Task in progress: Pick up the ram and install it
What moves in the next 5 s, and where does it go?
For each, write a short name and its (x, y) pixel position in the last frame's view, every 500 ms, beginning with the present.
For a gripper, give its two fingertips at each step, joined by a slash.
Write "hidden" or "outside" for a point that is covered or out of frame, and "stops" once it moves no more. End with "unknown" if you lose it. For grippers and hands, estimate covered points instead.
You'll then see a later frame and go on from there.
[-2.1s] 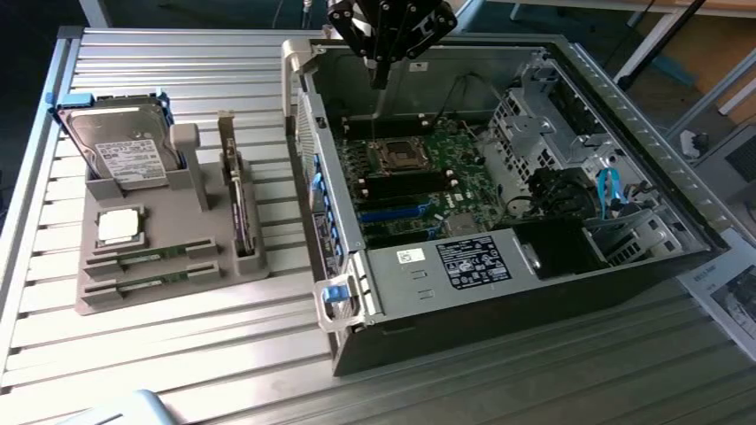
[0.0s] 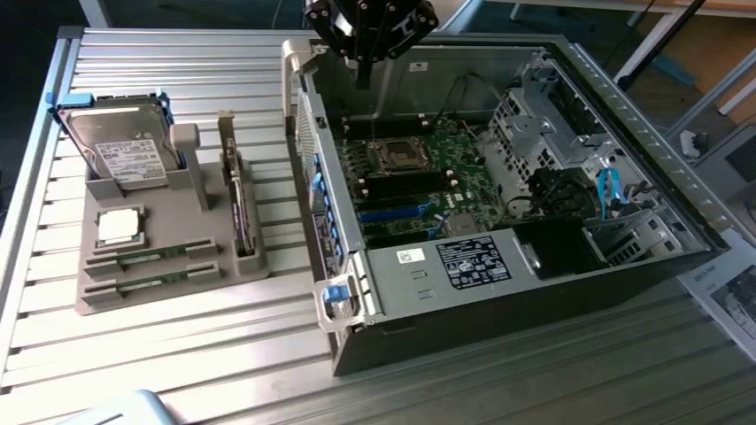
black robot gripper: (359, 89)/(365, 89) (353, 89)/(359, 89) (347, 89)/(353, 89) (338, 89)/(344, 89) (330, 90)/(337, 90) (321, 90)/(328, 90) (314, 90)/(321, 90) (305, 91)/(313, 91) (291, 91)/(298, 91) (278, 92)/(285, 92) (265, 92)/(272, 92)

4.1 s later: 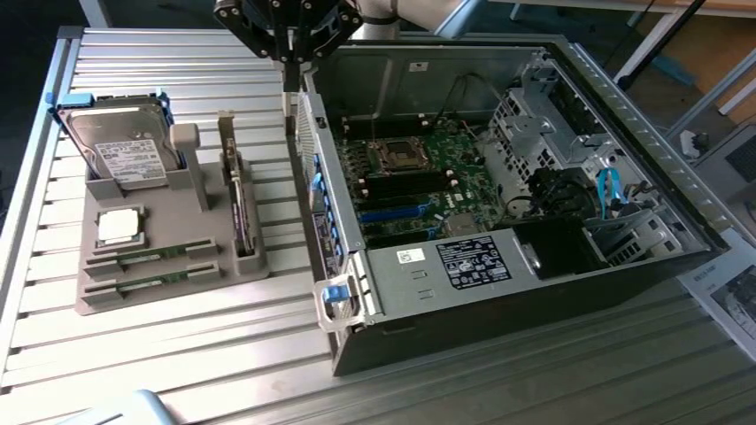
black robot gripper: (288, 91)/(295, 91) (276, 92)/(283, 92) (262, 92)/(269, 92) (245, 93)/(253, 93) (226, 94)/(235, 94) (213, 94)/(221, 94) (200, 94)/(208, 94) (184, 95)/(192, 95) (168, 96)/(176, 96) (152, 96)/(160, 96) (138, 97)/(146, 97)

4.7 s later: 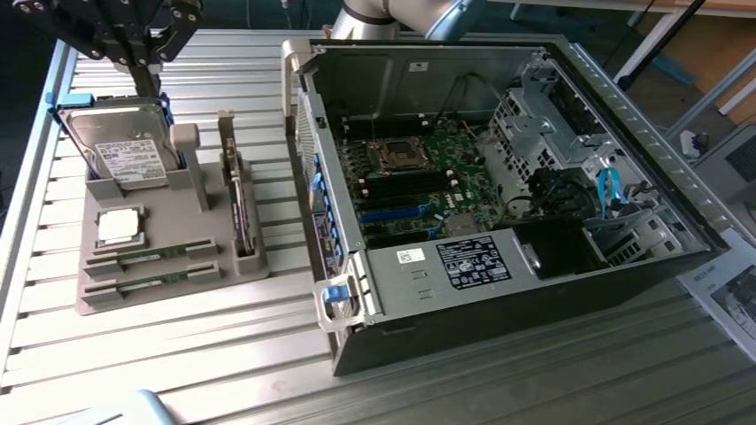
black robot gripper: (145, 97)/(154, 97) (133, 97)/(142, 97) (121, 97)/(129, 97) (109, 98)/(117, 98) (106, 100)/(115, 100) (104, 103)/(112, 103) (102, 112)/(110, 112) (100, 123)/(109, 123) (98, 137)/(106, 137) (97, 146)/(106, 146) (97, 152)/(105, 152)

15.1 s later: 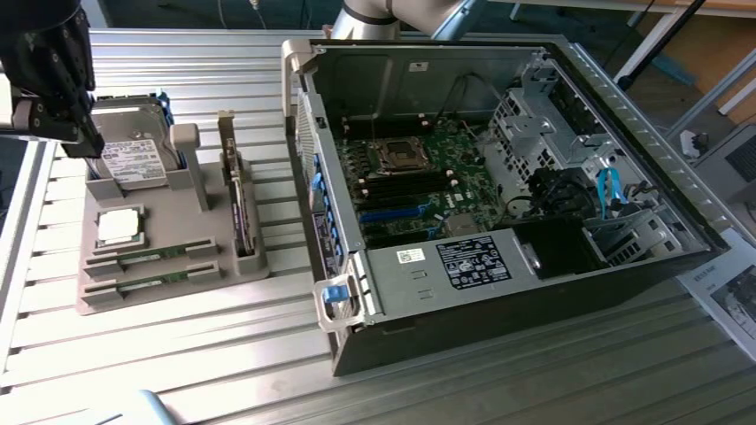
black robot gripper: (87, 157)/(90, 151) (87, 158)/(89, 152) (86, 158)/(89, 152) (86, 158)/(89, 152) (86, 158)/(89, 152) (86, 158)/(89, 152) (86, 158)/(89, 152) (86, 159)/(89, 153) (87, 160)/(89, 155) (90, 166)/(92, 160) (93, 171)/(95, 165)

